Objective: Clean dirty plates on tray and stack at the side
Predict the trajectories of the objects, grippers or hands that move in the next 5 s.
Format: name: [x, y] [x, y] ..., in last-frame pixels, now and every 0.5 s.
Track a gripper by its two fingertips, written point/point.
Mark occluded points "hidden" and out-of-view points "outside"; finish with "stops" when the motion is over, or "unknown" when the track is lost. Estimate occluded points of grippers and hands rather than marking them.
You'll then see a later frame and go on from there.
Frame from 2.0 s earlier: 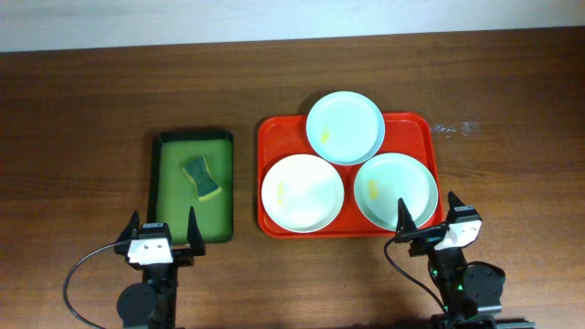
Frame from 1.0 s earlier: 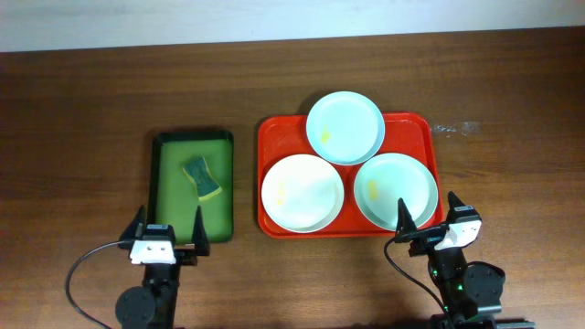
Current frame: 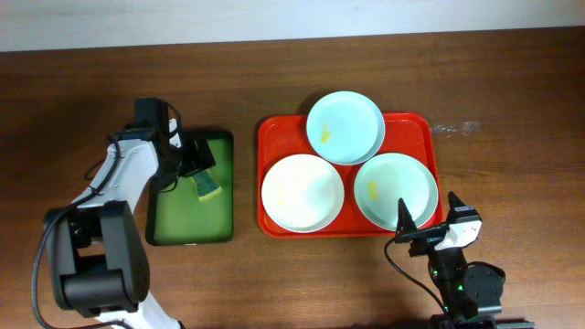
green and yellow sponge: [202, 178] [204, 184] [197, 186] [194, 178] [231, 186] [267, 195] [292, 199] [298, 201] [294, 198] [286, 190] [263, 182]
robot's left gripper: [175, 175]/[212, 158] [184, 193]/[214, 181] [193, 172]/[193, 172] [187, 175]/[187, 175] [247, 168]/[247, 168] [277, 173]/[277, 173] [297, 180]/[297, 180] [282, 184]/[294, 183] [282, 190]/[282, 190] [280, 186]/[280, 186] [292, 182]/[292, 182]
robot's right gripper: [403, 200]/[448, 194] [403, 200]/[448, 194] [403, 200]/[448, 194] [403, 200]/[448, 194] [391, 177]/[433, 169] [331, 179]/[345, 176] [338, 183]/[339, 183] stops

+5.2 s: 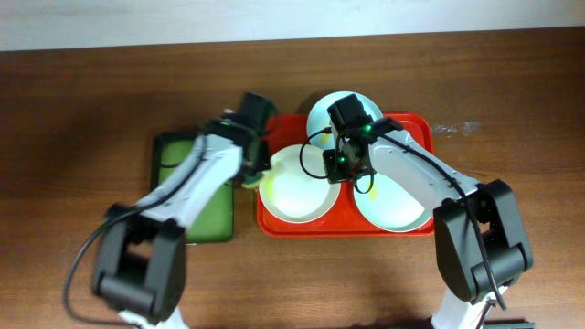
green and yellow sponge: [253, 178] [214, 170] [175, 162] [177, 159] [207, 159] [237, 160] [258, 165] [277, 172] [282, 166] [270, 155] [256, 146]
white plate: [300, 184] [372, 161] [444, 139] [473, 132] [475, 136] [476, 139] stops
light blue plate: [346, 128] [346, 128] [346, 128] [336, 136] [321, 149] [305, 163] [299, 167] [299, 164] [301, 162] [304, 159] [322, 153]
robot's left gripper: [252, 166]/[252, 166] [144, 143]/[144, 143] [145, 145]/[145, 145] [147, 145]/[147, 145] [147, 145]/[147, 145] [219, 144]/[219, 144] [285, 151]/[285, 151] [273, 160]/[273, 160] [263, 167]/[263, 167] [294, 159]/[294, 159] [235, 121]/[235, 121]
robot's right gripper: [336, 174]/[337, 174] [321, 121]/[321, 121] [455, 110]/[456, 110] [493, 124]/[512, 136] [376, 125]/[380, 124] [326, 155]/[333, 153] [332, 157]/[333, 157] [332, 157]/[332, 157] [332, 156]/[332, 156] [332, 156]/[332, 156] [346, 130]/[346, 130]

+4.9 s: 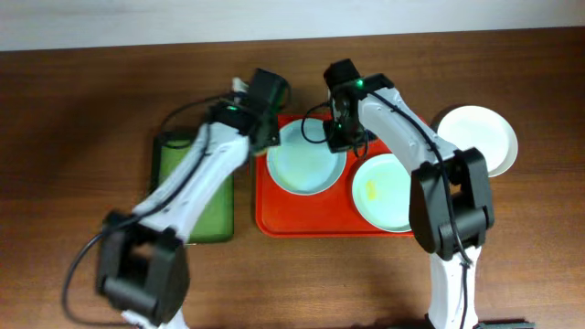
green and yellow sponge: [261, 146] [235, 143] [209, 140] [198, 139] [198, 139] [198, 139] [209, 140] [246, 149] [292, 169] [304, 180] [308, 178]
light blue plate: [306, 156] [388, 141] [469, 125] [478, 135] [473, 138] stops
pale green plate: [394, 193] [394, 193] [394, 193] [394, 193] [394, 193] [394, 193] [373, 193] [334, 194] [318, 192] [313, 182] [311, 180]
robot's left gripper: [256, 132]/[256, 132] [186, 122]/[186, 122] [187, 124]/[187, 124] [188, 124]/[188, 124] [188, 123]/[188, 123] [188, 123]/[188, 123] [189, 124]/[189, 124] [256, 133]/[256, 133] [290, 153]/[290, 153] [303, 166]/[303, 166] [309, 165]/[309, 165]
robot's right gripper: [342, 146]/[343, 146] [342, 88]/[342, 88] [462, 107]/[462, 107] [503, 145]/[514, 156] [382, 171]/[417, 163] [398, 175]/[432, 163] [399, 194]/[415, 191] [357, 184]/[360, 184] [352, 186]/[352, 186] [350, 179]/[350, 179] [349, 179]/[349, 179]

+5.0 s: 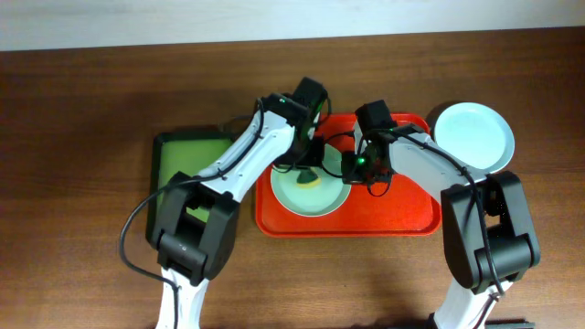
green and yellow sponge: [308, 178] [303, 183] [285, 177] [248, 159] [210, 141] [203, 138] [205, 158] [207, 188] stops
pale green plate: [311, 180] [309, 179] [314, 174] [328, 160] [343, 146] [419, 140] [475, 137] stops
robot's left gripper: [309, 165]/[309, 165] [283, 157]/[283, 157] [274, 163]/[274, 163] [191, 119]/[191, 119] [194, 122]/[194, 122] [195, 122]/[195, 122] [197, 135]/[197, 135] [196, 188]/[209, 184] [156, 163]/[204, 142] [159, 196]/[203, 174] [158, 196]/[203, 174]
robot's right gripper: [349, 179]/[349, 179] [347, 180]/[347, 180] [346, 178]/[346, 178] [361, 123]/[361, 123] [358, 124]/[359, 123] [502, 135]/[502, 135] [511, 125]/[528, 140] [348, 141]/[390, 139] [363, 183]/[413, 166] [360, 188]/[408, 174] [377, 177]/[424, 170]

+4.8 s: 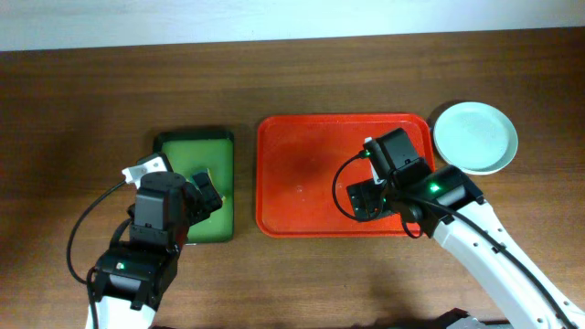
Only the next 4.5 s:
robot's left gripper: [159, 196]/[203, 174] [158, 197]/[203, 175] [158, 197]/[203, 175] [158, 197]/[203, 175] [155, 205]/[201, 186] [139, 202]/[191, 201] [140, 210]/[191, 207] stops
robot's right gripper: [357, 198]/[402, 183] [411, 200]/[458, 194] [401, 196]/[448, 189] [404, 200]/[450, 195] stops

